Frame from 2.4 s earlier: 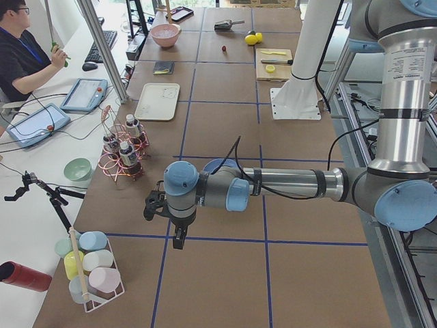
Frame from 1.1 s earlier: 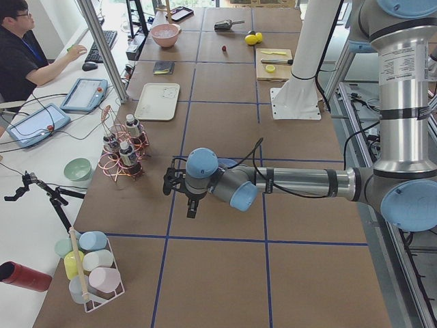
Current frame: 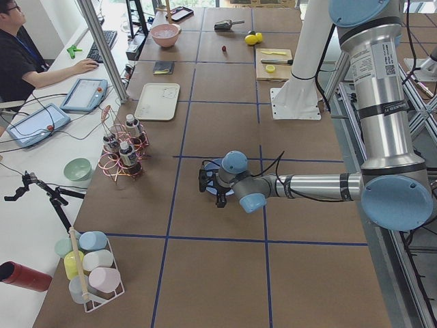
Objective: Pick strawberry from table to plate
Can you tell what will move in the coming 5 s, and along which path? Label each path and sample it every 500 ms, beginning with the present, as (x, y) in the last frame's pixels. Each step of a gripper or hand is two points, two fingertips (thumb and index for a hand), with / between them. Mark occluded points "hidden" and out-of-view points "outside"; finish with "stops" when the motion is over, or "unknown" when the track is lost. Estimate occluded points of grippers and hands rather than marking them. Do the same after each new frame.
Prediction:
blue plate: (221, 178) (221, 178) (221, 178) (221, 177) (220, 171) (214, 146) (208, 121) (202, 96) (212, 96) (220, 97) (221, 97)
human hand (person's right) on the left: (90, 62)/(98, 63) (90, 62)/(98, 63) (90, 62)/(98, 63) (90, 62)/(98, 63) (88, 61)/(95, 61) (65, 49)/(71, 46) (42, 36)/(47, 31) (19, 24)/(24, 16) (21, 25)/(26, 18) (23, 27)/(27, 20) (25, 30)/(26, 23)
robot's left gripper: (217, 204)/(217, 185) (220, 205)/(219, 189) (221, 205)/(221, 192) (221, 199)/(221, 196) (223, 188)/(223, 187) (217, 168)/(217, 167) (199, 126)/(199, 126) (212, 104)/(212, 103) (222, 104)/(221, 103) (228, 108)/(227, 107) (225, 106)/(221, 96)
robot's right gripper: outside outside outside outside outside outside (209, 13)/(210, 8) (214, 27)/(215, 21) (219, 37)/(219, 31) (220, 40)/(219, 33) (221, 42)/(220, 35)

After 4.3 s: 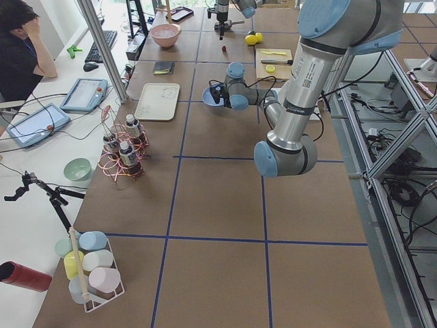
red strawberry: (224, 49) (224, 49) (224, 49) (224, 49) (224, 49) (221, 46) (217, 45) (218, 61) (219, 76) (220, 86) (220, 93)
human hand (person's right) on the left: (22, 26)/(27, 18) (24, 29)/(26, 22) (26, 31)/(26, 25) (43, 40)/(43, 36) (75, 55)/(80, 54) (91, 63)/(98, 63) (92, 63)/(100, 64) (91, 63)/(98, 64) (90, 62)/(97, 63) (74, 65)/(82, 66) (50, 70)/(58, 71)
robot's left gripper: (227, 107)/(226, 106) (227, 108)/(224, 100) (220, 105)/(214, 91) (217, 106)/(212, 91) (216, 106)/(211, 92) (214, 106)/(209, 91) (198, 111)/(195, 96) (181, 129)/(182, 115) (168, 152)/(173, 138) (163, 166)/(170, 151) (162, 169)/(170, 154)
robot's right gripper: (220, 39)/(219, 33) (220, 40)/(220, 34) (222, 46)/(221, 39) (222, 50)/(221, 43) (222, 50)/(221, 46) (221, 48)/(220, 46) (213, 43)/(213, 41) (208, 50)/(208, 48) (215, 73)/(215, 70) (218, 91)/(218, 88) (219, 97)/(219, 94)

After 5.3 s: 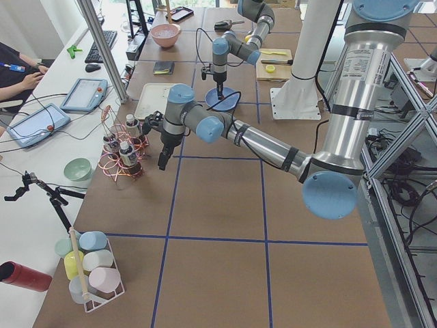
human hand (person's right) on the left: (35, 74)/(43, 74) (30, 75)/(37, 77) (28, 76)/(34, 78) (29, 76)/(35, 78) (29, 76)/(35, 78) (29, 76)/(35, 78) (29, 76)/(35, 78) (29, 76)/(35, 78) (29, 76)/(35, 78) (28, 76)/(35, 78) (23, 72)/(31, 73)
human hand (person's left) on the right: (42, 71)/(48, 73) (35, 74)/(39, 80) (31, 75)/(36, 83) (31, 76)/(36, 83) (31, 76)/(36, 83) (31, 76)/(36, 83) (31, 76)/(36, 83) (31, 76)/(36, 83) (31, 76)/(36, 83) (31, 76)/(36, 83) (28, 72)/(35, 80)
robot's left gripper: (162, 169)/(170, 154) (162, 169)/(170, 154) (165, 173)/(172, 158) (162, 195)/(172, 178) (165, 228)/(176, 207) (174, 234)/(184, 212) (177, 236)/(186, 213) (178, 237)/(186, 214) (177, 236)/(186, 213) (177, 236)/(186, 213) (182, 244)/(189, 220)
robot's right gripper: (218, 99)/(218, 96) (218, 100)/(218, 95) (209, 79)/(210, 70) (202, 42)/(202, 33) (206, 15)/(203, 8) (216, 4)/outside (219, 4)/outside stops

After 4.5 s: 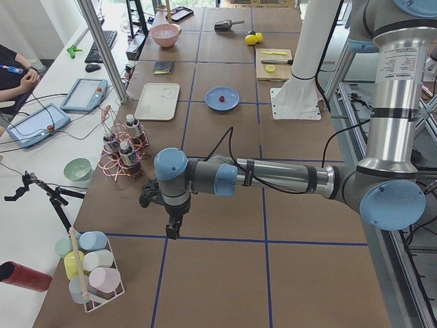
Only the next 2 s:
human hand (person's right) on the left: (29, 76)/(35, 78) (24, 72)/(31, 74) (18, 68)/(28, 69) (13, 64)/(25, 65) (10, 59)/(19, 62)
human hand (person's left) on the right: (31, 76)/(36, 83) (28, 73)/(35, 80) (25, 69)/(33, 76) (21, 66)/(32, 73) (16, 72)/(24, 83)
robot's left gripper: (176, 236)/(185, 213) (181, 243)/(189, 219) stops

